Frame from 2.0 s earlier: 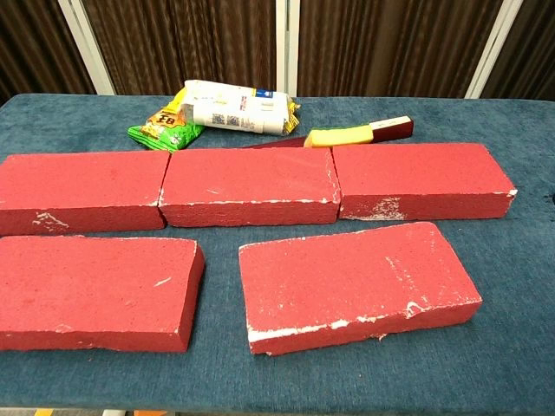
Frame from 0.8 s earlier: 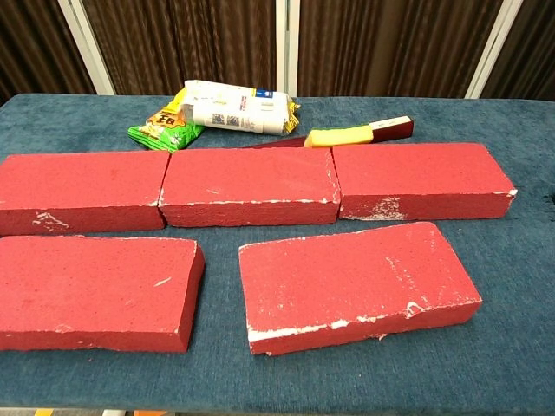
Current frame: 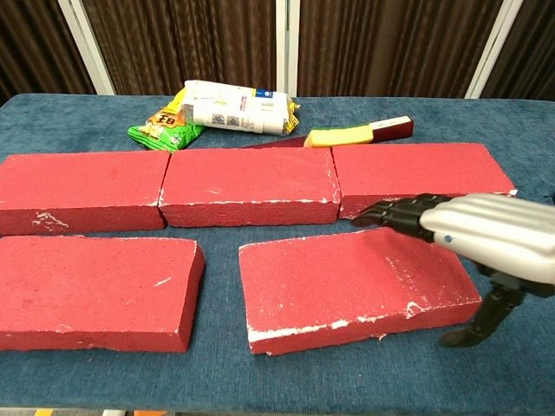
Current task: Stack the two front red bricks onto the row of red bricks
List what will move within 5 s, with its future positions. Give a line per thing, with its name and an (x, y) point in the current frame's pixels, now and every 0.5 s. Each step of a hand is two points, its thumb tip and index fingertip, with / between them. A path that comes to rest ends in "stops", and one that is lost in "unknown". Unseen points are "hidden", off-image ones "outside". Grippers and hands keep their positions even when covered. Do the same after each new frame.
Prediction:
red brick with chipped white edge: (356, 287) (356, 287) (353, 283) (350, 282) (354, 268) (353, 153) (320, 150) (312, 158) (313, 158) (310, 158) (306, 161)
right robot hand: (440, 341)/(352, 223) (393, 342)/(315, 235) (376, 333)/(307, 230) (371, 334)/(305, 229) (374, 318)/(309, 209) (364, 203)/(316, 99) (330, 189)/(287, 103) (321, 194)/(280, 114) (320, 193)/(282, 115) (318, 193)/(281, 115) (315, 196)/(277, 118)

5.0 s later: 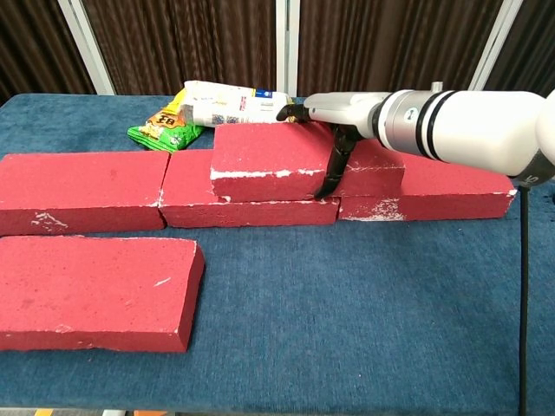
red brick with small white scratch: (83, 293) (83, 293) (83, 293) (83, 293) (83, 293) (83, 293) (84, 290) (84, 290) (81, 288) (69, 265) (47, 196)
left robot hand: outside outside outside (0, 303)/(50, 179) (41, 335)/(112, 210) (68, 344)/(134, 228) (69, 341)/(129, 232) (67, 344)/(131, 233) (61, 343)/(127, 231) (44, 319)/(109, 206) (13, 245)/(76, 141)
right robot hand: (315, 197)/(277, 119) (314, 192)/(276, 115) (341, 166)/(302, 77) (415, 107)/(387, 22) (478, 82)/(465, 0) (484, 79)/(487, 0) (482, 86)/(504, 0) (487, 86)/(511, 0) (491, 87)/(517, 0) (499, 83)/(526, 1) (515, 73)/(541, 0)

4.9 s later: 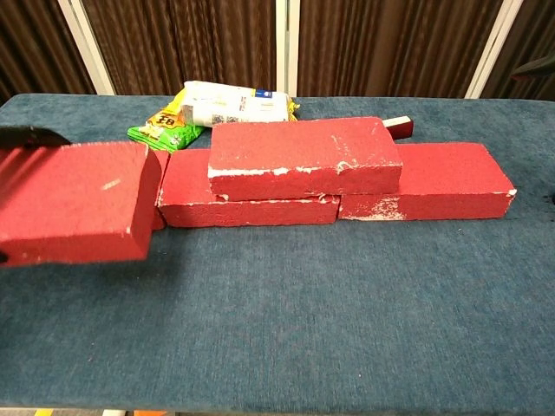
red brick with small white scratch: (43, 205) (56, 173) (79, 162) (96, 159) (101, 161) (104, 163) (106, 165) (107, 164) (109, 164) stops
left robot hand: (6, 258)/(70, 145) (34, 210)/(90, 129) (65, 194)/(118, 120) (87, 190)/(138, 118) (93, 190)/(140, 120) (100, 192)/(143, 123) (104, 194)/(146, 125) (107, 194)/(148, 125) (110, 193)/(151, 123) stops
right robot hand: (511, 74)/(538, 0) (526, 72)/(552, 0) (528, 80)/(553, 0) (534, 81)/(553, 0) (538, 83)/(553, 0) (540, 83)/(553, 0) outside outside outside (545, 99)/(538, 0) (543, 99)/(535, 1)

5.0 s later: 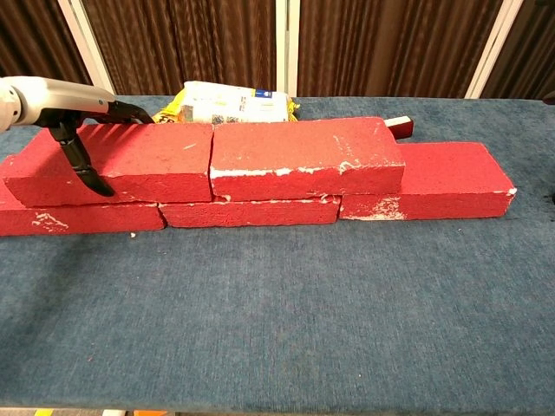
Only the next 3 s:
left robot hand: (113, 193)/(154, 124) (113, 195)/(153, 125) (116, 195)/(157, 124) (116, 198)/(158, 124) (111, 192)/(156, 120) (90, 171)/(134, 90) (53, 119)/(87, 15)

